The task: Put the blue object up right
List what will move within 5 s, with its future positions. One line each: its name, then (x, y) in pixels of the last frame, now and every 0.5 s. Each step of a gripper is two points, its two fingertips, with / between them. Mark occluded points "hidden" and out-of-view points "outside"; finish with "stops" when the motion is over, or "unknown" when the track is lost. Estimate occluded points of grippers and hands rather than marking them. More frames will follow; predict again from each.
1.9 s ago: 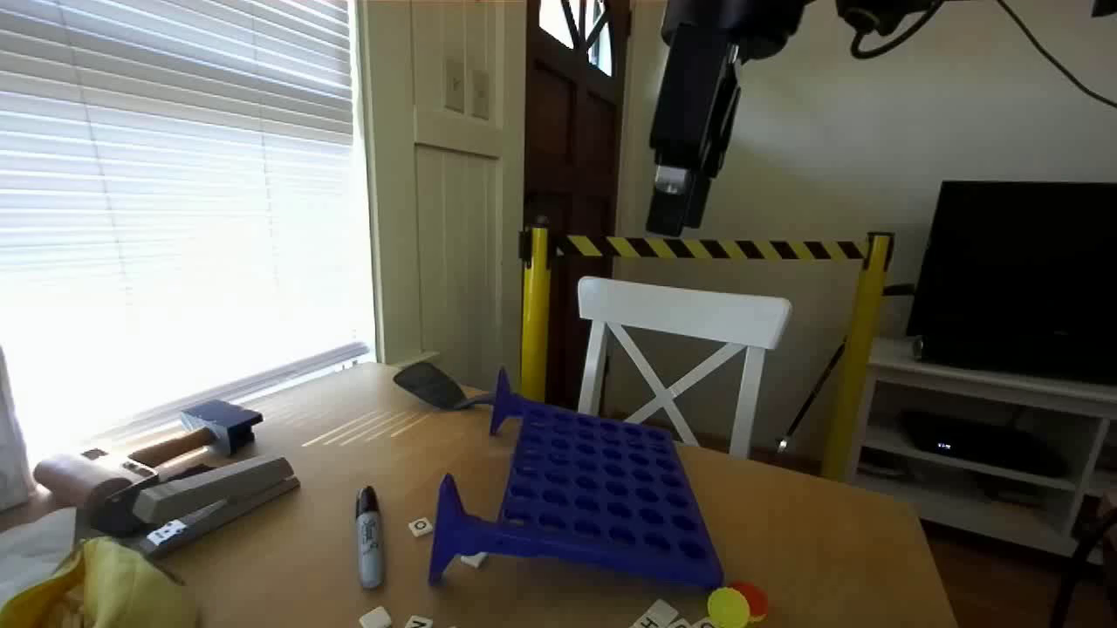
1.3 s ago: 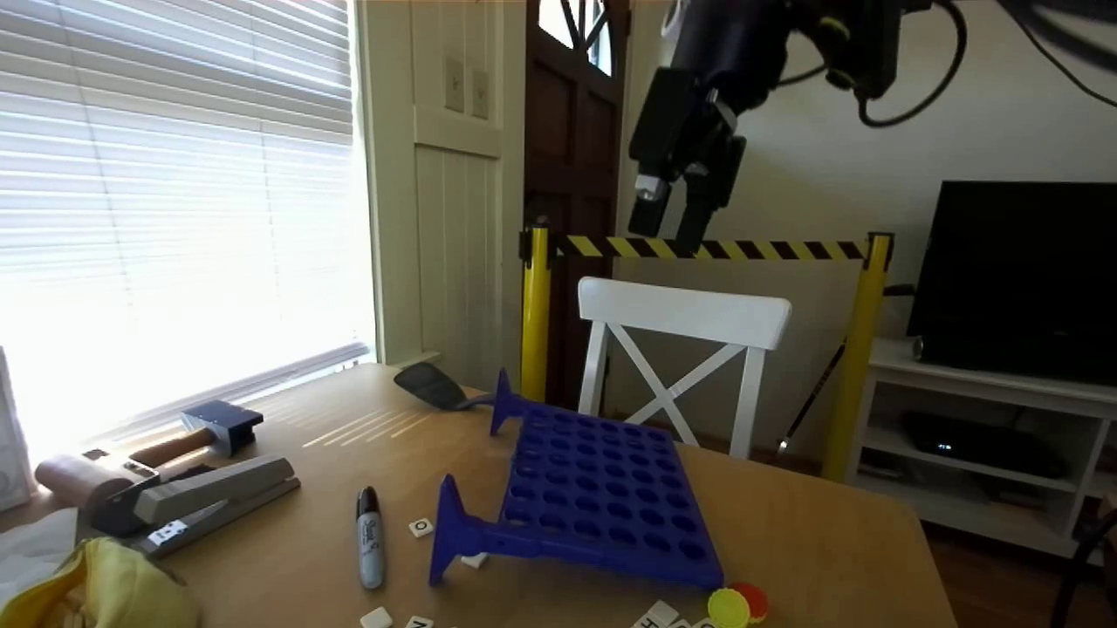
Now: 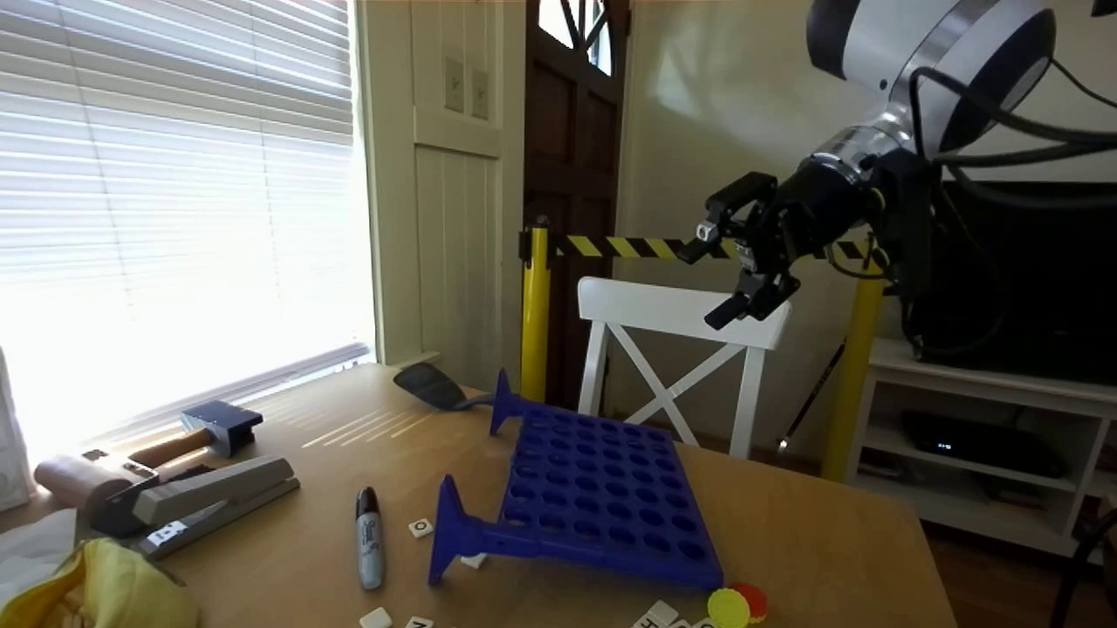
gripper: (713, 326)/(688, 266) (712, 340)/(704, 270) (700, 417)/(677, 358) (691, 421)/(668, 362) (688, 420)/(663, 365) (692, 437)/(662, 387) (680, 445)/(645, 398) (675, 443)/(637, 398) (676, 453)/(636, 405) (664, 448)/(635, 413) (668, 448)/(638, 414)

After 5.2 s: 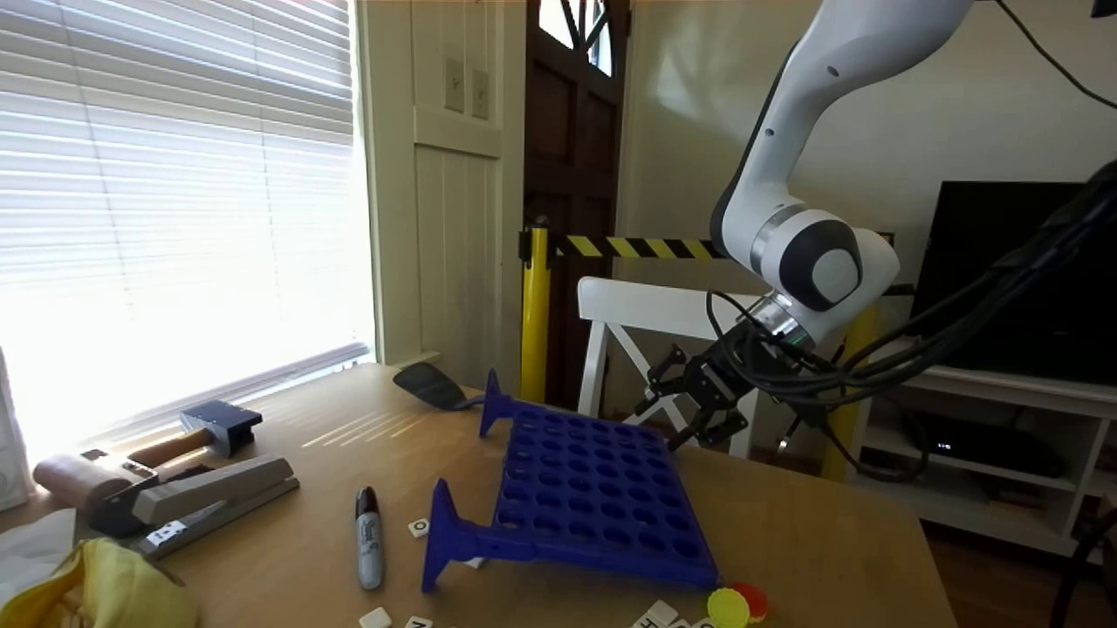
blue Connect Four grid: (583, 490) (578, 490) (574, 490) (570, 490) (562, 480) (555, 462) (562, 438) (586, 421) (644, 383) (705, 346) (711, 340)
gripper: (672, 450)/(641, 418) (660, 453)/(646, 441) (659, 454)/(646, 444) (656, 446)/(648, 440) (663, 420)/(656, 414) (660, 352)/(657, 349) (666, 300)/(663, 296) (673, 285)/(670, 282) (704, 257)/(700, 255) (747, 178)/(742, 176) (744, 166)/(739, 164)

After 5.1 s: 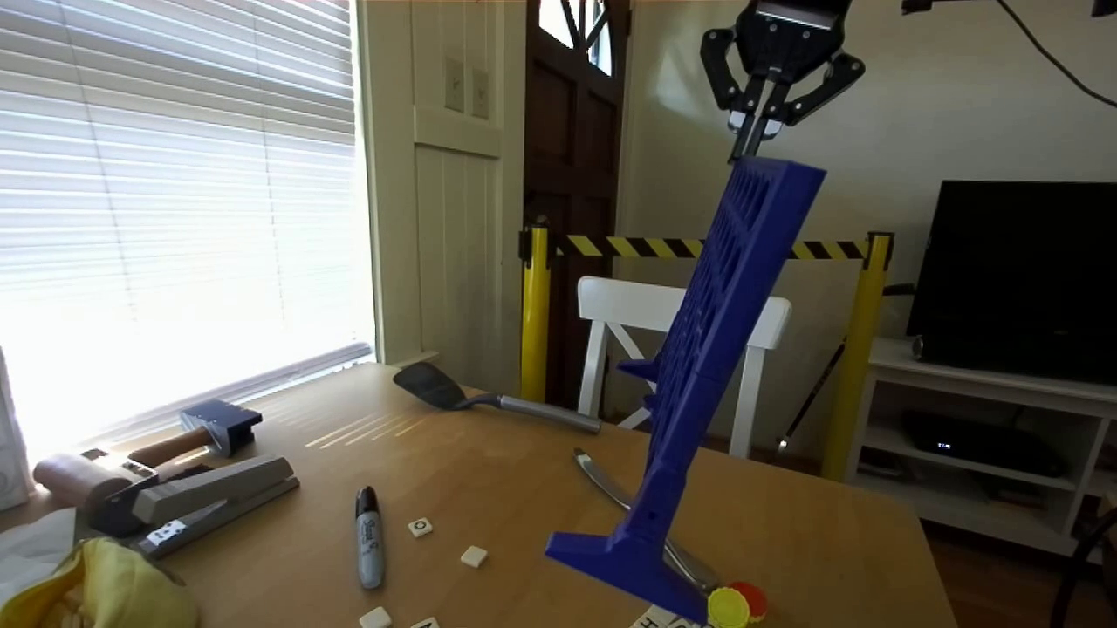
blue Connect Four grid: (710, 340) (699, 350) (619, 336) (536, 322) (502, 332) (475, 340) (424, 365) (400, 369) (401, 388) (400, 401) (412, 407)
gripper: (743, 167)/(738, 165) (740, 172)/(734, 171) (683, 174)/(678, 173) (619, 181)/(615, 180) (571, 188)/(567, 187) (562, 199)/(558, 199) (512, 225)/(508, 224) (495, 237)/(492, 236) (494, 258)/(491, 257) (495, 271)/(492, 270) (509, 282)/(479, 274)

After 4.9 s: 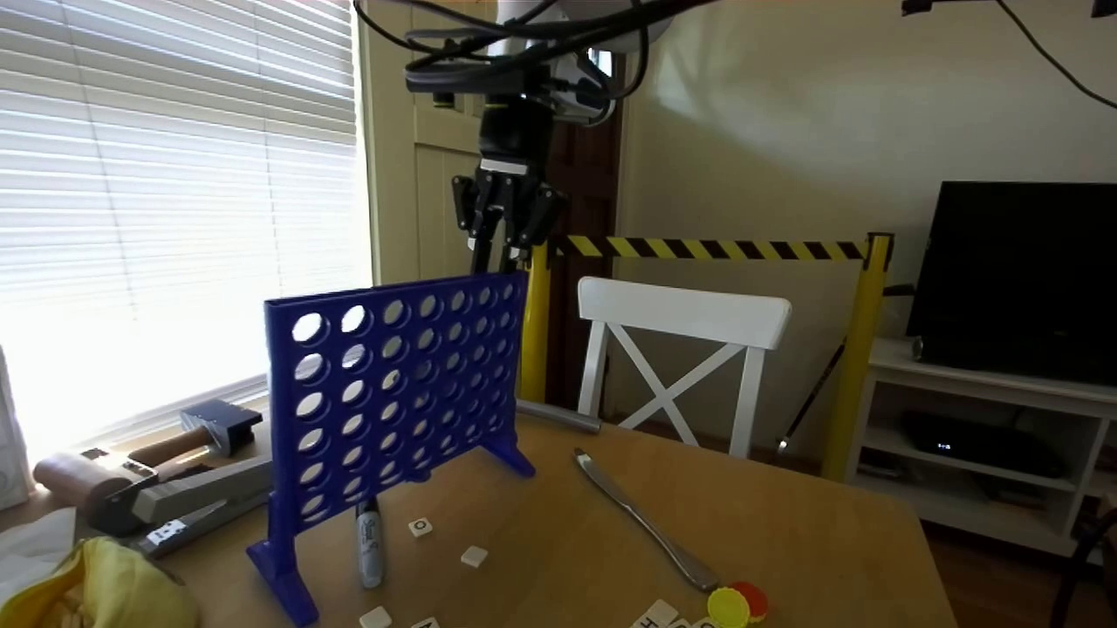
blue Connect Four grid: (408, 406) (433, 408) (442, 398) (456, 403) (471, 408) (485, 414) stops
white letter tile: (375, 619) (380, 618) (403, 604) hidden hidden hidden (415, 597) stops
white letter N tile: (424, 626) (424, 626) (424, 626) (432, 622) (440, 618) stops
gripper: (507, 282)/(482, 275) (517, 272)/(457, 256) (516, 259)/(451, 243) (526, 279)/(462, 265) (550, 275)/(483, 271) (554, 270)/(486, 269) (553, 269)/(493, 265) (562, 191)/(495, 190) (659, 158)/(575, 156) (684, 265)/(630, 262) (645, 338)/(632, 338)

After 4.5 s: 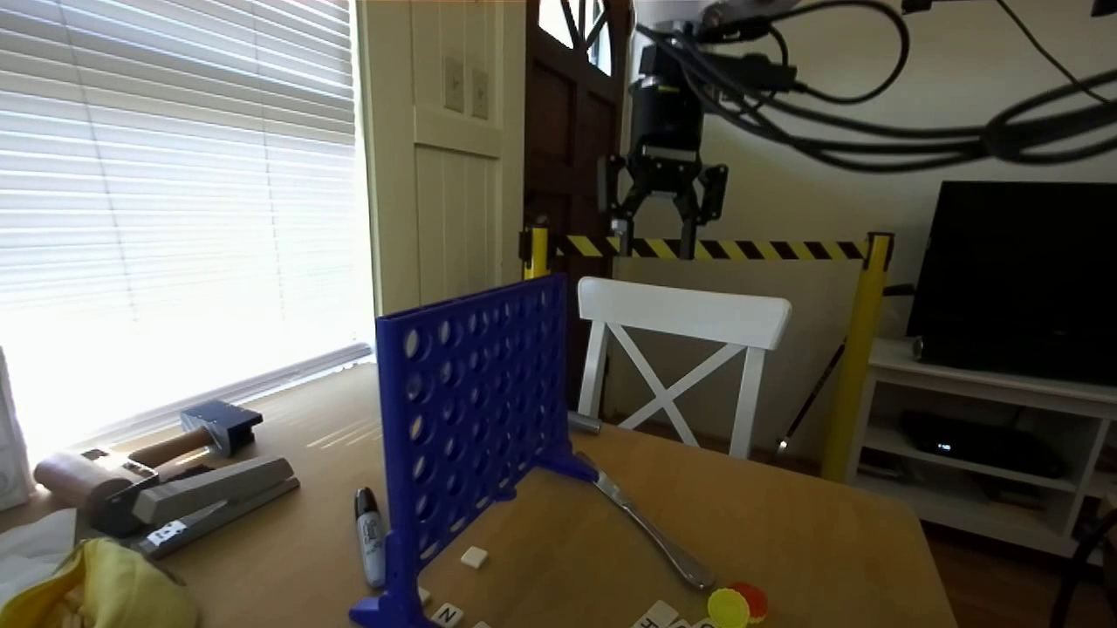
gripper: (687, 258)/(629, 256) (648, 335)/(633, 334) (619, 352)/(619, 352) (602, 377)/(601, 377) (579, 399)/(578, 399) (565, 402)/(565, 402) (574, 401)/(573, 401) (606, 370)/(606, 370) (587, 363)/(586, 363) (580, 410)/(580, 409) (564, 467)/(564, 467)

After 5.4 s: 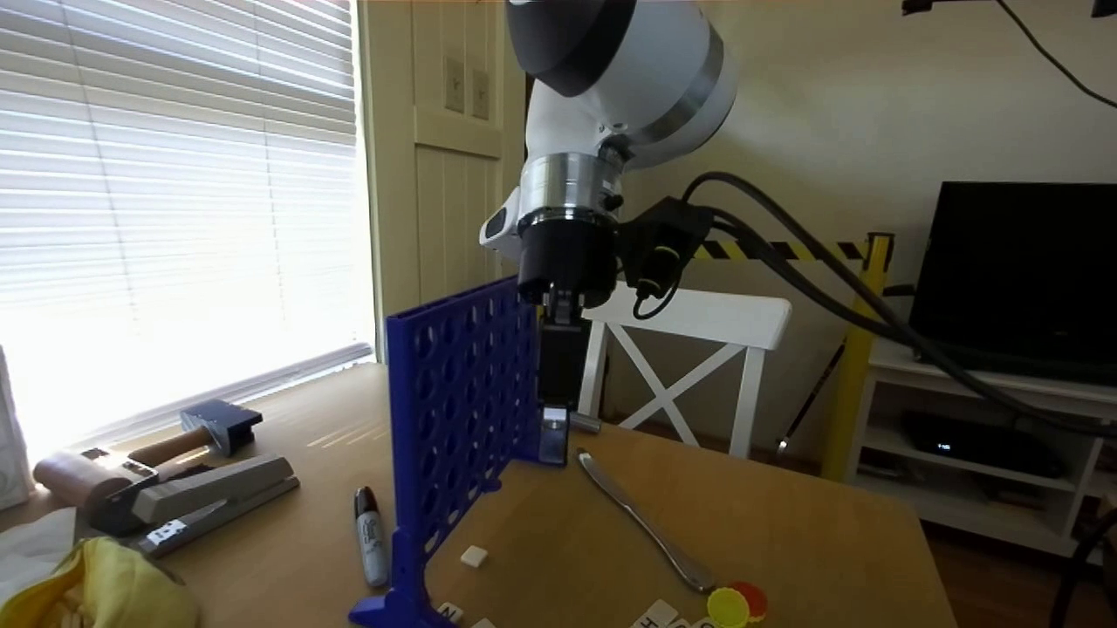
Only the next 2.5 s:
blue Connect Four grid: (468, 419) (460, 418) (451, 417) stops
gripper: (557, 464)/(557, 464) (494, 475)/(494, 475) (441, 472)/(441, 472) (433, 478)/(433, 479) (555, 488)/(555, 490) (679, 329)/(675, 331)

